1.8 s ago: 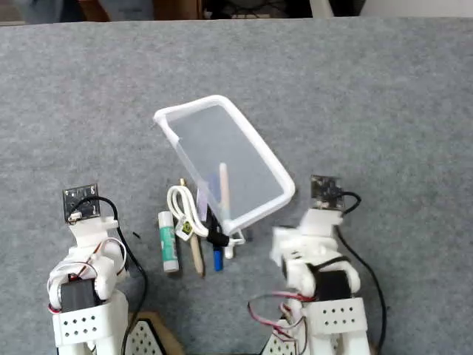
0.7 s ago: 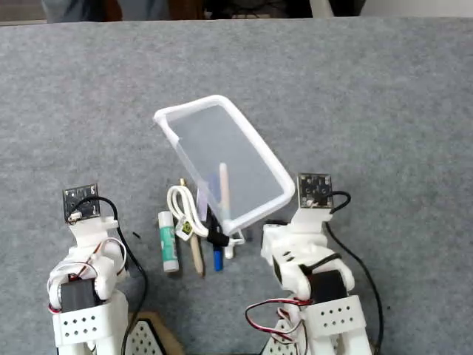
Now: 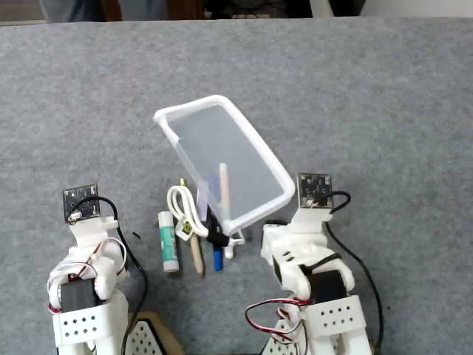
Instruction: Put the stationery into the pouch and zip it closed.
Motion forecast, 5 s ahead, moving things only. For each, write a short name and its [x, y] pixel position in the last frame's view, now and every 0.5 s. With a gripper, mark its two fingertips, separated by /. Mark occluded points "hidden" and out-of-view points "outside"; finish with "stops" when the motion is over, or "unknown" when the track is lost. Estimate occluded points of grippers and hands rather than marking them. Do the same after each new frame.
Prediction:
wooden pen: [192, 228] [192, 228] [192, 228] [192, 228] [192, 228] [192, 228] [192, 228] [188, 230] [175, 234] stops
small purple case: [202, 200] [202, 200] [202, 200] [202, 200] hidden hidden hidden hidden [171, 209] stops
blue and black marker: [216, 222] [216, 222] [216, 222] [216, 222] [216, 222] [216, 222] [215, 221] [207, 218] [192, 212] [193, 212] [200, 218]
left gripper: [111, 250]/[103, 251] [122, 248]/[113, 248] [161, 245]/[145, 242] [153, 224]/[136, 223] [128, 228]/[112, 230] [108, 238]/[93, 240] stops
right gripper: [278, 226]/[292, 226] [276, 225]/[290, 225] [272, 223]/[286, 223] [257, 211]/[273, 209] [225, 221]/[245, 209] [196, 235]/[221, 213] [195, 241]/[226, 219] [197, 236]/[223, 219] [191, 223]/[208, 211] [194, 222]/[207, 212] [200, 224]/[210, 214]

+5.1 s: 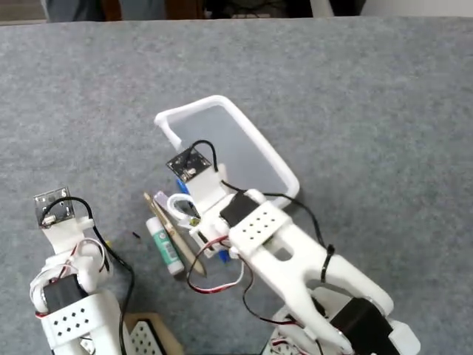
translucent white zipper pouch: [226, 163] [227, 164] [228, 165] [229, 161] [229, 155] [234, 157] [236, 178] [233, 186] [229, 167] [237, 167] [252, 182]
left gripper: [108, 240]/[93, 242] [109, 239]/[94, 241] [110, 238]/[96, 239] [112, 226]/[96, 229] [114, 206]/[96, 212] [109, 187]/[84, 197] [97, 173]/[71, 185] [92, 167]/[65, 180] [94, 168]/[67, 181] [112, 167]/[82, 180] [152, 170]/[119, 178]
right gripper: [201, 224]/[211, 214] [203, 218]/[213, 209] [205, 212]/[214, 203] [201, 196]/[212, 187] [194, 173]/[206, 164] [191, 152]/[205, 143] [195, 163]/[213, 151] [195, 160]/[216, 147] [197, 111]/[221, 103] [232, 61]/[257, 58] [254, 58]/[278, 57]

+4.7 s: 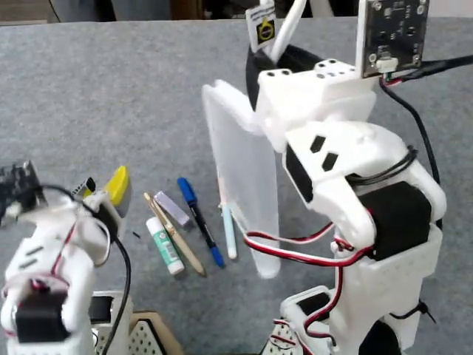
translucent white zipper pouch: [243, 176] [258, 186] [265, 190] [255, 170] [286, 161] [242, 177] [249, 184] [248, 192] [258, 193] [270, 192] [271, 185]
left gripper: [123, 166]/[92, 178] [171, 173]/[138, 178] [209, 180]/[175, 178] [211, 180]/[177, 178] [211, 180]/[177, 178] [211, 180]/[177, 178] [211, 180]/[177, 178] [216, 176]/[183, 174] [232, 161]/[204, 161] [255, 150]/[229, 150] [257, 153]/[231, 152]
right gripper: [254, 47]/[279, 45] [254, 66]/[277, 65] [249, 74]/[271, 74] [247, 44]/[272, 44] [303, 32]/[328, 35] [258, 61]/[282, 58] [253, 76]/[276, 76] [250, 84]/[271, 87] [255, 91]/[277, 95] [265, 96]/[288, 100] [277, 92]/[303, 95]

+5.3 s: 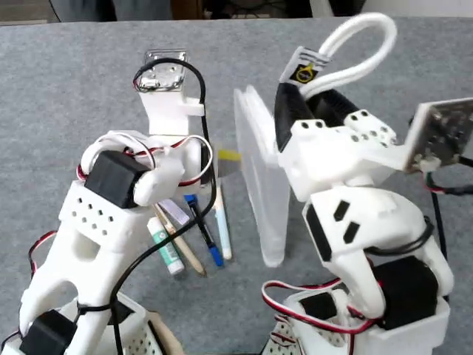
translucent white zipper pouch: [265, 176] [280, 179] [295, 181] [265, 189] [247, 199] [240, 203] [245, 205] [246, 207] [243, 209] [242, 211] [242, 214]
left gripper: [241, 157]/[217, 154] [240, 157]/[216, 154] [239, 157]/[215, 154] [208, 159]/[180, 158] [192, 156]/[162, 159] [190, 153]/[152, 155] [210, 178]/[164, 158] [225, 211]/[178, 162] [230, 236]/[188, 165] [233, 247]/[192, 167] [233, 250]/[191, 170]
right gripper: [286, 84]/[314, 89] [300, 73]/[329, 79] [314, 61]/[344, 69] [241, 60]/[268, 61] [212, 87]/[240, 84] [200, 98]/[228, 94] [207, 100]/[235, 97] [215, 109]/[244, 106] [220, 120]/[249, 117] [225, 128]/[254, 125] [228, 135]/[258, 132]

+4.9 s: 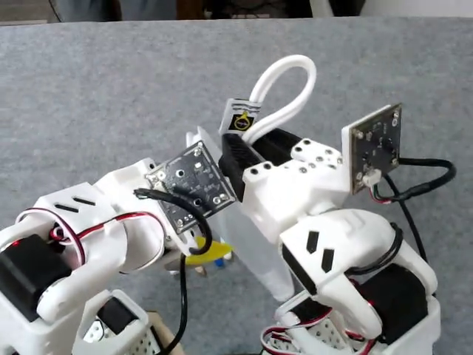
translucent white zipper pouch: [242, 214] [242, 214] [241, 215] [241, 215] [241, 215] [240, 213] [236, 216] [234, 217] [233, 217] [234, 217] [236, 203]
left gripper: [233, 248]/[192, 168] [232, 255]/[186, 176] [236, 250]/[192, 176] [240, 246]/[197, 176] [241, 241]/[195, 175] [220, 208]/[198, 180] [207, 200]/[199, 190] [205, 205]/[198, 196] [203, 207]/[196, 198] [203, 211]/[196, 202] [210, 222]/[203, 213]
right gripper: [228, 135]/[258, 132] [228, 135]/[258, 132] [229, 138]/[258, 135] [229, 141]/[259, 138] [229, 141]/[259, 138] [228, 141]/[258, 138] [228, 141]/[257, 138] [225, 138]/[255, 136] [215, 129]/[244, 126] [208, 118]/[234, 113] [213, 102]/[237, 99]

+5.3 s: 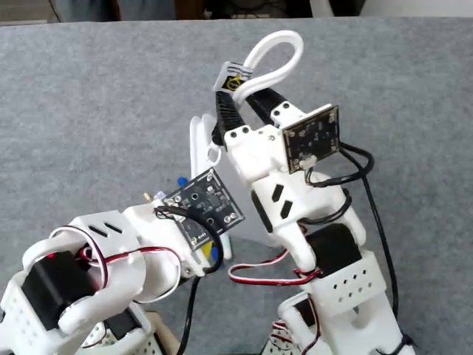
translucent white zipper pouch: [236, 185] [238, 181] [240, 179] [235, 171] [228, 167] [218, 163] [206, 165] [200, 175] [195, 189] [192, 207] [189, 225]
left gripper: [217, 229]/[210, 220] [217, 230]/[210, 222] [218, 231]/[211, 223] [220, 227]/[214, 220] [225, 225]/[219, 218] [213, 209]/[207, 202] [203, 198]/[196, 191] [204, 202]/[198, 195] [199, 192]/[192, 187] [188, 171]/[181, 169] [177, 150]/[171, 151]
right gripper: [222, 92]/[246, 91] [232, 82]/[258, 80] [241, 71]/[268, 69] [245, 65]/[272, 64] [247, 62]/[274, 61] [240, 84]/[269, 80] [245, 128]/[287, 112] [266, 174]/[329, 141] [274, 190]/[346, 151] [270, 181]/[342, 143] [267, 171]/[337, 136]

